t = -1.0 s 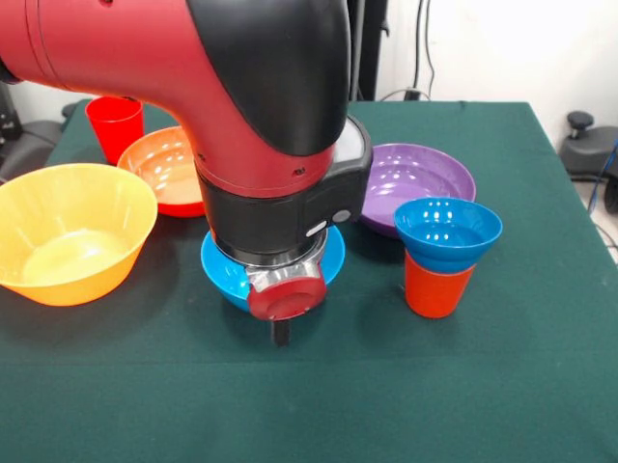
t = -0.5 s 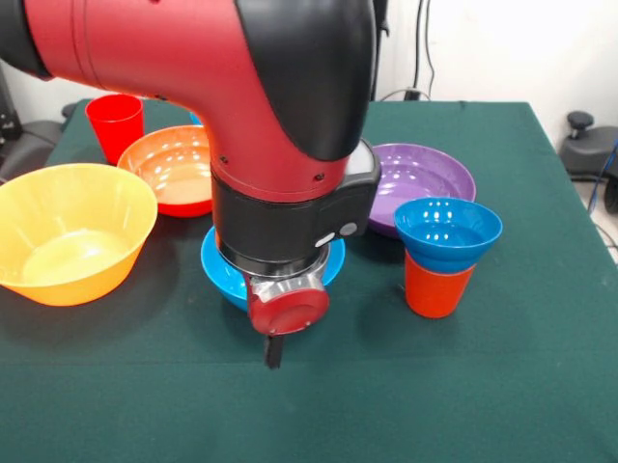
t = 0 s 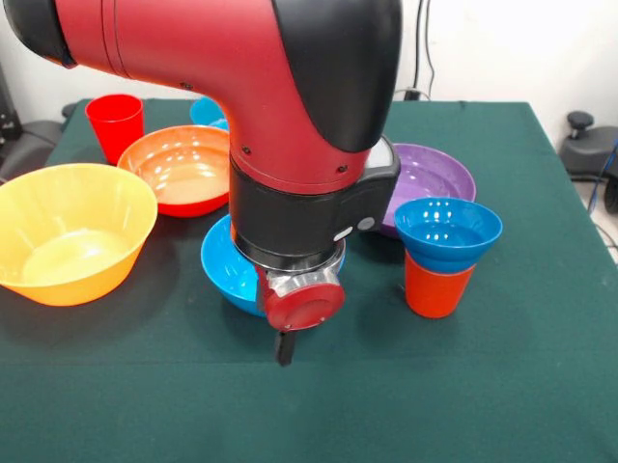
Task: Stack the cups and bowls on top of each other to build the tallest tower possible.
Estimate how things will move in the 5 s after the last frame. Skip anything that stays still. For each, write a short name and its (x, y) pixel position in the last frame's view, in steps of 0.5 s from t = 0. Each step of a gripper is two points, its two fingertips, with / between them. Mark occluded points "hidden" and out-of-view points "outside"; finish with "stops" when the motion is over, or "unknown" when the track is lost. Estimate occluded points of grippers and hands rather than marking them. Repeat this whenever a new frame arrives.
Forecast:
gripper: (275, 358)/(261, 319) (285, 356)/(271, 317) (283, 354)/(270, 314) (277, 351)/(265, 312) (291, 348)/(279, 309) (328, 329)/(314, 293) (324, 315)/(309, 278) (299, 300)/(285, 263) (303, 305)/(289, 269) (299, 331)/(284, 295) (290, 335)/(277, 302)

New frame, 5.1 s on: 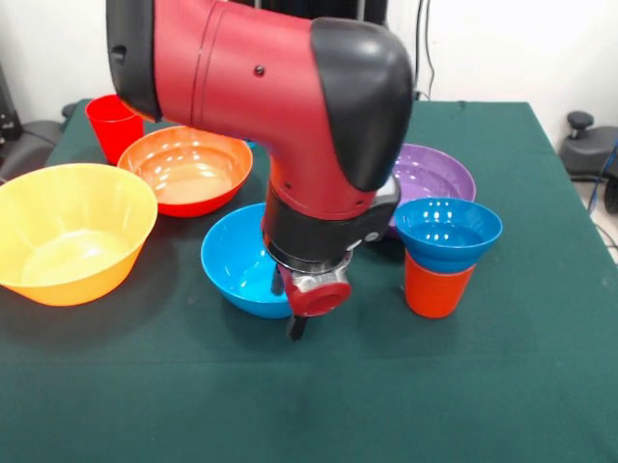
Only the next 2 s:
large light blue bowl: (273, 259) (271, 253) (267, 250) (268, 245) (267, 183)
gripper: (290, 335)/(277, 301) (284, 322)/(274, 291) (277, 307)/(277, 307) (283, 296)/(283, 296) (282, 234)/(282, 234)

